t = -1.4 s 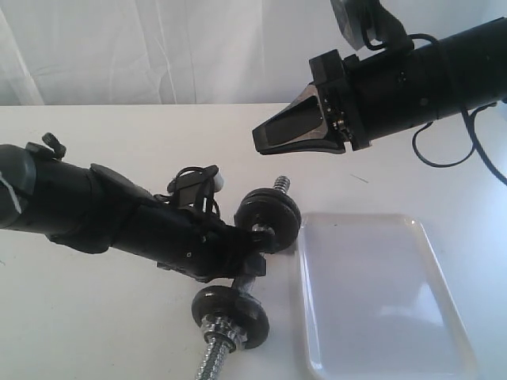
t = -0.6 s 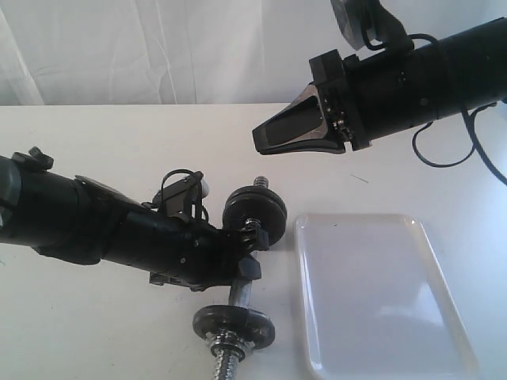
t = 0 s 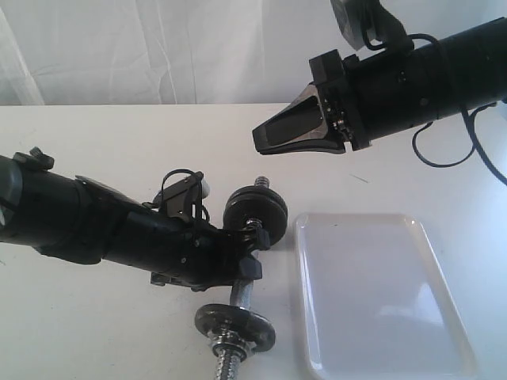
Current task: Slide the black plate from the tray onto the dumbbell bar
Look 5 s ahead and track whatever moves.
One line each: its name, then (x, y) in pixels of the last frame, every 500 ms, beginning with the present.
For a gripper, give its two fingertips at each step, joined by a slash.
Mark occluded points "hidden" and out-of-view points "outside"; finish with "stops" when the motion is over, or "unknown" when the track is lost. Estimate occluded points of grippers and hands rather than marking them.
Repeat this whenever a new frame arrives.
dumbbell with black plates: (244, 274) (247, 274) (249, 274) (251, 275) (251, 275) (249, 275) (243, 274) (237, 274) (231, 274) stops
robot's left gripper: (236, 281)/(259, 271) (240, 284)/(262, 273) (241, 284)/(263, 274) (242, 283)/(264, 270) (240, 284)/(267, 268) (235, 287)/(272, 267) (232, 290)/(276, 267) (232, 290)/(276, 268) (232, 290)/(276, 268) (220, 285)/(262, 263) (193, 268)/(232, 245)

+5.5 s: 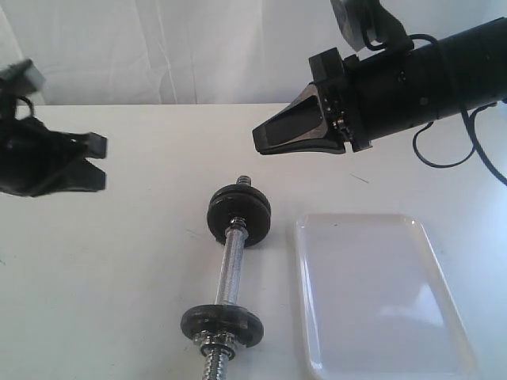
robot's left gripper: (105, 186)/(108, 185) outside outside outside outside outside outside stops
robot's right gripper: (253, 142)/(253, 142) (410, 126)/(410, 126) outside outside outside outside (490, 307)/(490, 307) stops

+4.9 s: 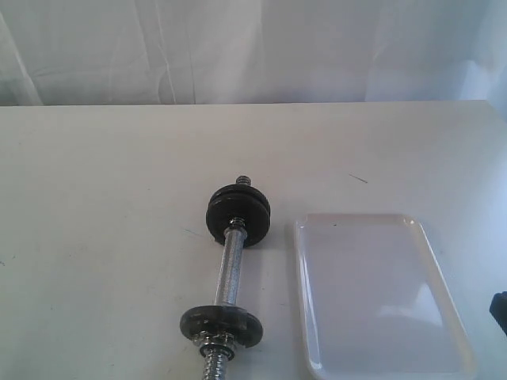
robot's right gripper: (489, 308)/(489, 308) (489, 308)/(489, 308) (489, 308)/(489, 308) (489, 308)/(489, 308) (489, 308)/(489, 308) (489, 308)/(489, 308) outside outside outside outside outside

